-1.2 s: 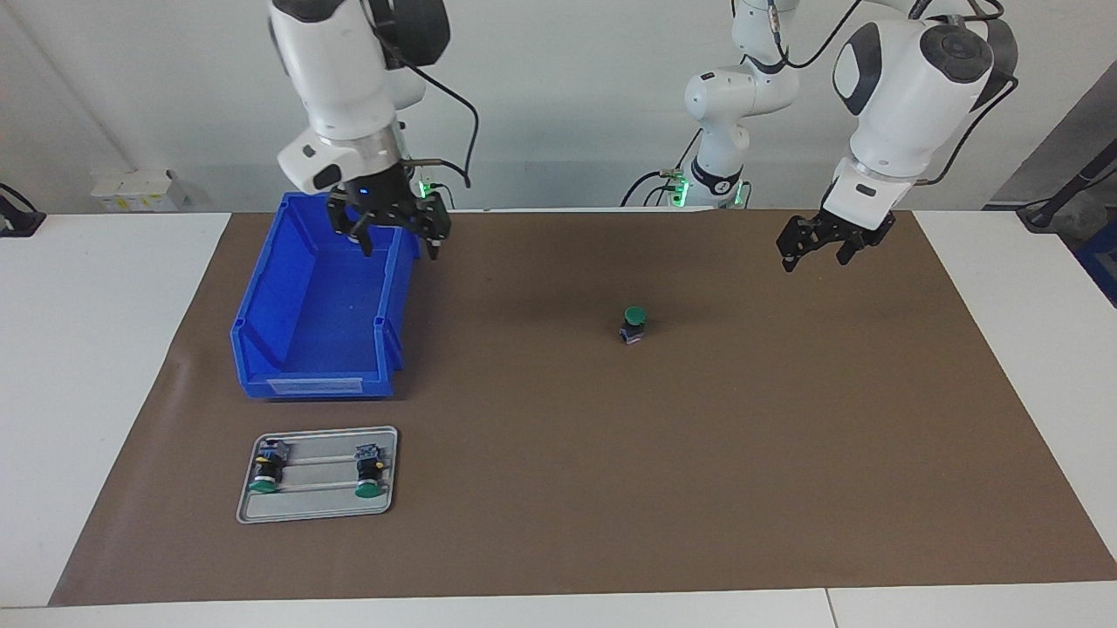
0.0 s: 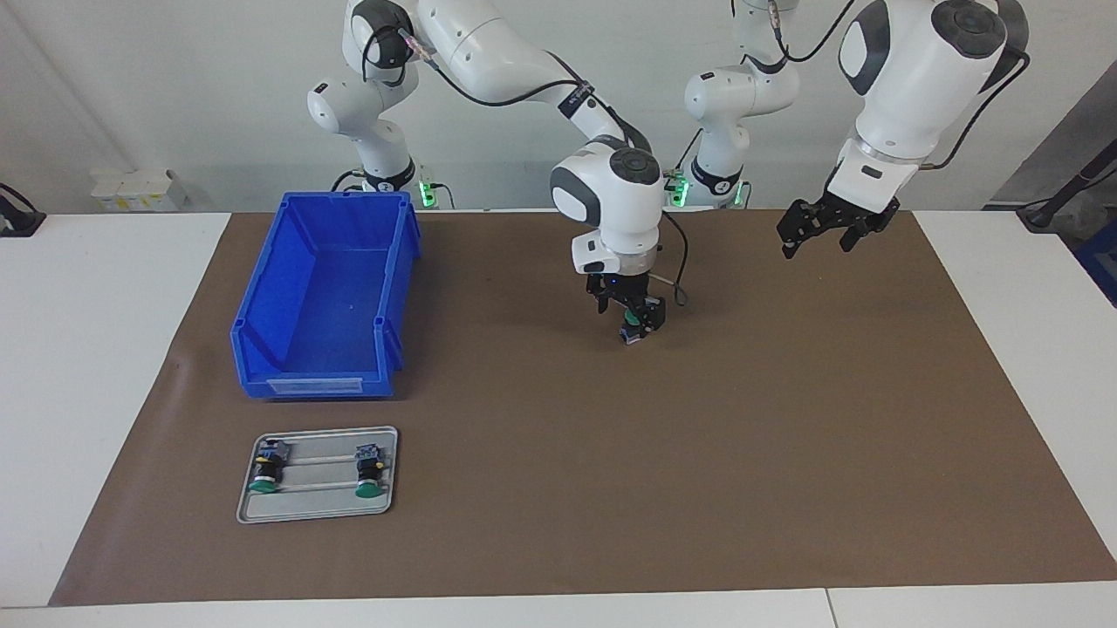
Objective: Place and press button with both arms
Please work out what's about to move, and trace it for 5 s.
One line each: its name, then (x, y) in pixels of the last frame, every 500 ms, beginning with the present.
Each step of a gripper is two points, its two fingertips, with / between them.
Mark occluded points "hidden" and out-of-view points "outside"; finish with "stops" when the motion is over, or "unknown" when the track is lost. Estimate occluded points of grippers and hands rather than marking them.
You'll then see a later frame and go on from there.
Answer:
green push button: (632, 324) (629, 328) (627, 331) (590, 331) (457, 322) (324, 314) (312, 315) (329, 329) (339, 340) stops
robot's right gripper: (613, 313)/(651, 335) (614, 317)/(651, 338) (623, 328)/(639, 337) (600, 337)/(617, 345) (472, 318)/(493, 323) (308, 314)/(331, 313) (307, 314)/(327, 312) (329, 334)/(348, 333) (313, 338)/(357, 336) (279, 315)/(332, 317) (219, 245)/(280, 249)

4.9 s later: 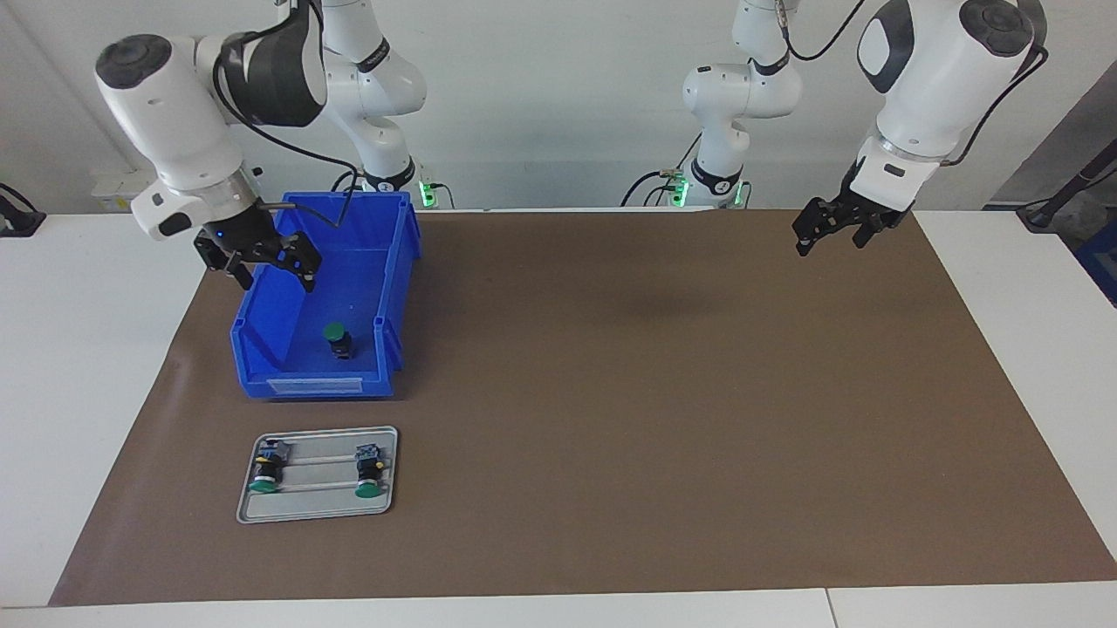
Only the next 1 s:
robot's right gripper: (228, 260)/(288, 264) (213, 227)/(275, 232) (222, 219)/(285, 223)

